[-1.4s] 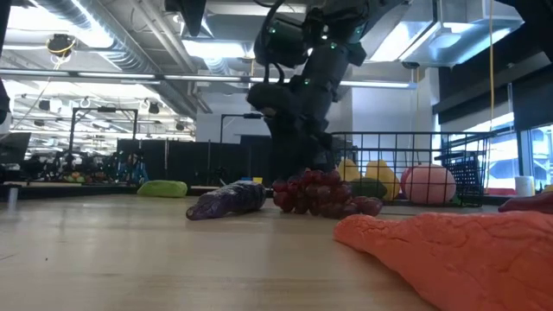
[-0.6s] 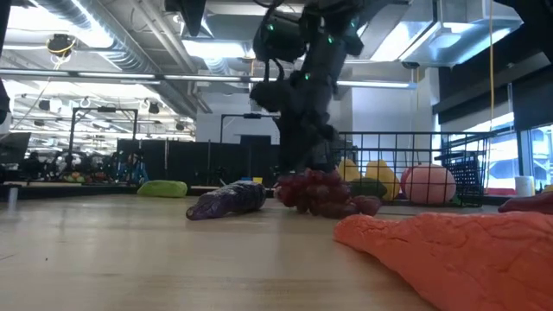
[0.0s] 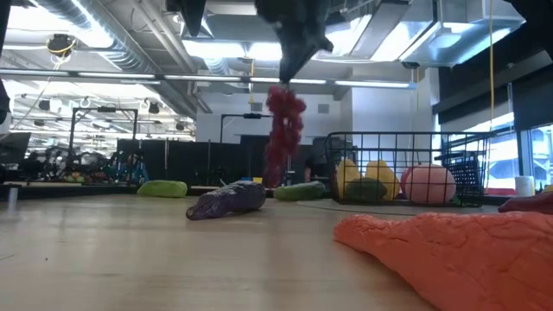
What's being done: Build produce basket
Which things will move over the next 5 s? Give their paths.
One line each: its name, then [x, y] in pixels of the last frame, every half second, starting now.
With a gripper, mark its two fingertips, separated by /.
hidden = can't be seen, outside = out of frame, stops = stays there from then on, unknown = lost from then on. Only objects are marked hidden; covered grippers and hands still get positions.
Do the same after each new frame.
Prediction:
red grape bunch: [283, 131] [320, 95] [357, 59] [400, 70] [405, 98] [385, 108] [378, 120] [384, 123] [388, 146] [391, 164] [392, 171]
robot's left gripper: [198, 35]/[199, 33] [212, 32]/[212, 30] [244, 22]/[245, 19] [254, 19]/[256, 17] [266, 13]/[267, 10] stops
robot's right gripper: [286, 79]/[286, 79] [316, 36]/[316, 36] [355, 9]/[355, 9] [388, 37]/[388, 37] [383, 76]/[383, 76] [381, 75]/[381, 75] [374, 88]/[374, 88] [374, 88]/[374, 88] [379, 102]/[379, 102] [379, 132]/[379, 132] [377, 133]/[378, 133]

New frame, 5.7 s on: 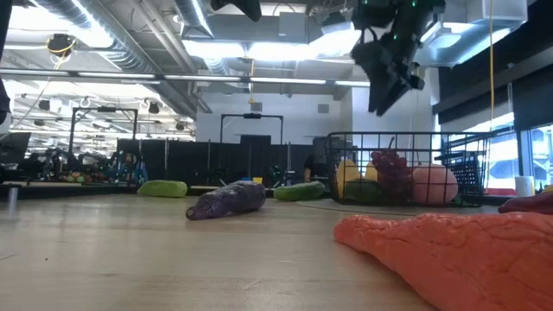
robot's left gripper: [261, 19]/[262, 17] [250, 26]/[251, 24] [236, 34]/[238, 32] [215, 49]/[217, 47] [200, 95]/[203, 93] [193, 107]/[195, 106] [195, 107]/[197, 105] [205, 92]/[205, 89] [190, 108]/[193, 107] [188, 119]/[189, 118] [186, 121]/[185, 121]
robot's right gripper: [371, 112]/[377, 115] [390, 74]/[393, 79] [451, 25]/[451, 36] [469, 11]/[469, 23] [455, 7]/[457, 20] [405, 28]/[411, 36] [377, 57]/[381, 63] [371, 47]/[368, 56] [352, 55]/[356, 63] [321, 66]/[324, 72] [301, 78]/[304, 82]

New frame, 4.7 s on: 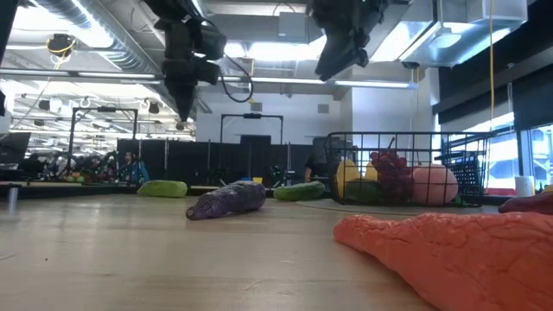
robot's left gripper: [186, 121]/[186, 120] [185, 122]/[184, 121] [184, 122]/[182, 121] [185, 122]/[184, 121] [179, 123]/[177, 122] [180, 132]/[172, 127] [189, 154]/[182, 154] [184, 170]/[177, 172] [180, 176]/[172, 180] [176, 188]/[168, 192] [177, 189]/[170, 193]
robot's right gripper: [319, 73]/[322, 79] [280, 82]/[284, 86] [275, 94]/[278, 97] stops

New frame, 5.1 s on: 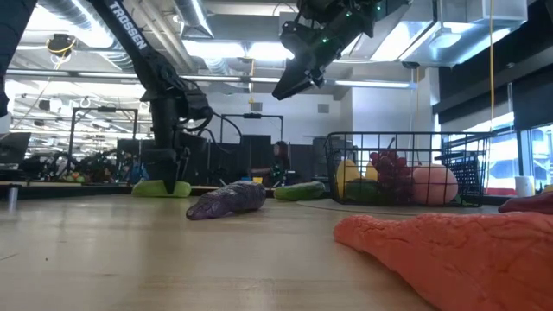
light green gourd: [162, 189] [162, 189] [167, 188] [183, 170] [241, 122] [299, 89] [336, 100] [353, 131] [351, 141] [350, 143] [352, 149]
robot's left gripper: [178, 188]/[172, 193] [177, 193]/[172, 198] [181, 193]/[178, 196] [197, 175]/[195, 178] [243, 126]/[244, 126] [311, 69]/[312, 65] [353, 79]/[355, 74] [363, 118]/[365, 114] [362, 129]/[364, 125] [360, 132]/[364, 128] [359, 133]/[364, 127]
robot's right gripper: [275, 94]/[278, 96] [275, 94]/[278, 97] [275, 94]/[278, 96] [276, 90]/[279, 93] [309, 49]/[312, 52] [339, 39]/[343, 41] [349, 38]/[352, 40] stops

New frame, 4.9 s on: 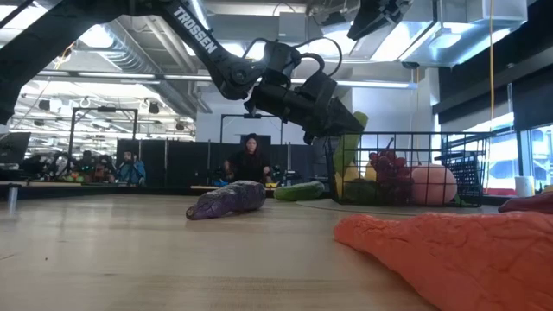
light green gourd: [350, 144] [359, 166] stops
robot's left gripper: [359, 133]/[364, 128] [359, 133]/[364, 125] [353, 108]/[358, 103] [320, 110]/[325, 106] [269, 122]/[274, 115] [228, 126]/[242, 113] [223, 126]/[240, 114] [229, 124]/[251, 115] [240, 169]/[262, 166] [231, 172]/[255, 172] [214, 195]/[243, 197]
robot's right gripper: [349, 38]/[353, 40] [349, 38]/[352, 40] [349, 38]/[352, 40] [349, 37]/[352, 40] [354, 22]/[354, 31] [372, 33]/[370, 42] [376, 18]/[372, 29] [387, 16]/[380, 27] [393, 18]/[385, 29] stops

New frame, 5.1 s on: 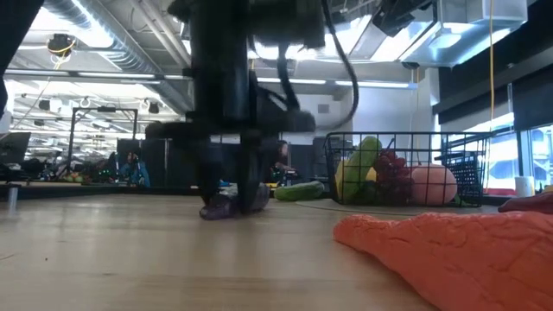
purple eggplant: [235, 200] [240, 201] [248, 200] [275, 158] [312, 91] [336, 79] [353, 90] [362, 117] stops
robot's left gripper: [216, 206]/[245, 208] [227, 219]/[255, 221] [234, 220]/[249, 221] [244, 184]/[249, 184] [279, 105]/[282, 104] [333, 98]/[335, 96] [351, 102]/[353, 100] [359, 133]/[361, 132] [357, 141]/[359, 139] stops
robot's right gripper: [393, 18]/[384, 29] [392, 18]/[384, 28] [388, 17]/[380, 27] [392, 10]/[383, 20] outside/[384, 4] outside/[380, 7] [383, 10]/[379, 16] [381, 8]/[377, 15] [381, 8]/[377, 15] [381, 9]/[377, 16] [375, 35]/[373, 37]

